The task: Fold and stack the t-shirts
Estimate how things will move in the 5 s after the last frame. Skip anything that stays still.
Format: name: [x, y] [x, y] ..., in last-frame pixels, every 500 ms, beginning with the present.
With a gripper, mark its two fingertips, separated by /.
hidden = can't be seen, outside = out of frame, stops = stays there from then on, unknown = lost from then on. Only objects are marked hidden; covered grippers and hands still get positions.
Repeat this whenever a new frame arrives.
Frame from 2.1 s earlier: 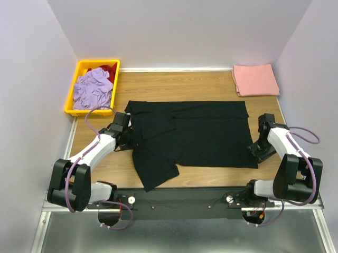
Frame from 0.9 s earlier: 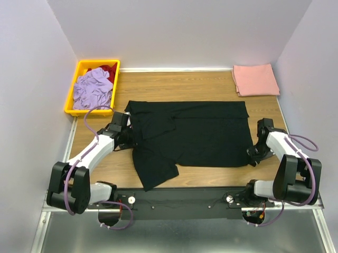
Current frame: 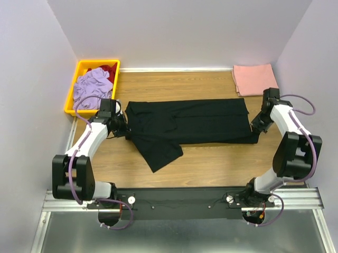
black t-shirt: [184, 126] [183, 125] [183, 124] [182, 124] [182, 124] [182, 124] [183, 124] [185, 122] stops
robot's left gripper: [131, 133]/[131, 133] [131, 130]/[131, 130] [131, 130]/[131, 130] [122, 128]/[130, 125] [129, 134]/[140, 132] [142, 151]/[149, 151] [149, 153]/[149, 153] [154, 125]/[154, 125] [150, 107]/[150, 107] [144, 108]/[152, 106] [126, 117]/[137, 113]
robot's right gripper: [254, 132]/[254, 132] [249, 124]/[249, 124] [248, 125]/[248, 125] [243, 121]/[247, 124] [235, 107]/[248, 114] [229, 118]/[241, 124] [225, 123]/[237, 129] [224, 122]/[236, 128] [221, 117]/[232, 123] [218, 117]/[229, 123] [226, 120]/[235, 129]

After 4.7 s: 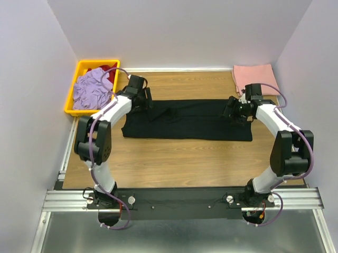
robot's left gripper: [139, 109]/[151, 107] [126, 125]/[134, 122] [129, 134]/[132, 132] [126, 137]/[132, 133] [138, 121]/[144, 118] [139, 132]/[143, 130] [138, 136]/[142, 134] [135, 120]/[143, 117] [139, 101]/[149, 99] [148, 102]/[156, 101] [151, 101]/[156, 101]
robot's right gripper: [219, 117]/[230, 124] [228, 119]/[237, 128] [238, 124]/[243, 135] [237, 124]/[241, 133] [185, 113]/[189, 115] [160, 123]/[162, 124] [159, 107]/[162, 108] [173, 105]/[175, 107] [175, 114]/[178, 115] [176, 118]/[177, 118] [176, 118]/[176, 118]

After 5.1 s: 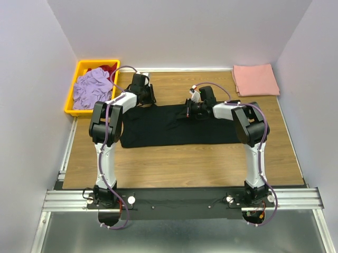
robot's left gripper: [152, 102]/[155, 101] [153, 103]/[153, 103] [153, 99]/[153, 99] [149, 102]/[149, 102] [147, 106]/[147, 106] [144, 113]/[144, 113] [144, 116]/[144, 116] [141, 119]/[143, 119] [143, 114]/[144, 114] [149, 121]/[149, 121] [147, 120]/[148, 120]
robot's right gripper: [176, 118]/[176, 118] [176, 119]/[176, 119] [176, 117]/[176, 117] [175, 118]/[175, 118] [175, 123]/[175, 123] [176, 125]/[176, 125] [175, 130]/[176, 130] [176, 121]/[179, 120] [162, 114]/[164, 114] [164, 130]/[166, 131] [166, 131]/[168, 132]

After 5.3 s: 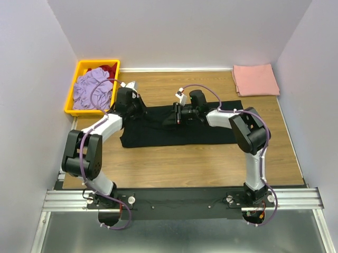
black t-shirt: [185, 124] [186, 123] [186, 123] [190, 117] [196, 108] [199, 106] [197, 107] [189, 117] [186, 123] [186, 121] [189, 118]
robot's left gripper: [148, 110]/[148, 110] [151, 117]/[151, 117] [131, 101]/[141, 98] [108, 115]/[122, 113] stops
robot's right gripper: [162, 124]/[164, 125] [167, 127]/[168, 128] [153, 127]/[156, 127] [143, 140]/[147, 137] [150, 99]/[158, 98] [195, 101]/[204, 101] [216, 134]/[222, 134] [183, 152]/[190, 151] [151, 129]/[157, 127] [164, 108]/[170, 107] [173, 104]/[179, 104]

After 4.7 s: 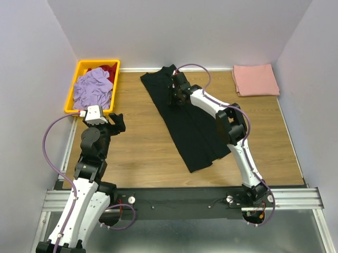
black t-shirt: [186, 119] [190, 118] [190, 118] [181, 117] [177, 117] [177, 118] [177, 118] [177, 118] [177, 118] [177, 118] [177, 125]
robot's left gripper: [105, 116]/[121, 113] [106, 116]/[121, 113] [106, 116]/[121, 113] [107, 118]/[121, 115] [117, 119]/[131, 116] [139, 143]/[152, 141] [147, 154]/[160, 154] [152, 157]/[163, 157] [153, 161]/[159, 162] [158, 163]/[159, 163] [160, 173]/[160, 173]
robot's right gripper: [167, 104]/[174, 104] [178, 109]/[184, 109] [193, 149]/[198, 149] [164, 150]/[168, 149] [168, 143]/[175, 141] [206, 153]/[215, 153] [207, 157]/[212, 157] [208, 157]/[208, 157] [208, 157]/[208, 157] [208, 157]/[208, 157] [207, 164]/[207, 164]

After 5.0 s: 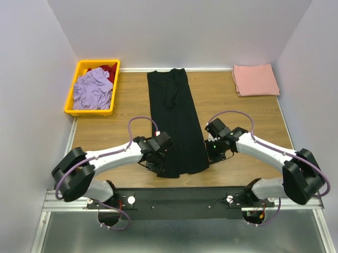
black t-shirt: [177, 125] [175, 121] [174, 110] stops
robot's left gripper: [160, 173]/[160, 173] [162, 155]/[162, 155] [154, 122]/[154, 122] [154, 114]/[154, 114] [148, 117]/[157, 116] [164, 120]/[168, 120] [162, 139]/[165, 139] [162, 131]/[165, 130] [156, 139]/[158, 138] [155, 131]/[158, 130] [153, 129]/[155, 128]
robot's right gripper: [207, 164]/[207, 164] [202, 148]/[202, 148] [197, 114]/[197, 114] [199, 111]/[199, 111] [196, 113]/[200, 112] [186, 113]/[188, 113] [181, 111]/[182, 111] [184, 118]/[188, 119] [194, 136]/[195, 139] [170, 128]/[172, 130] [168, 136]/[170, 140]

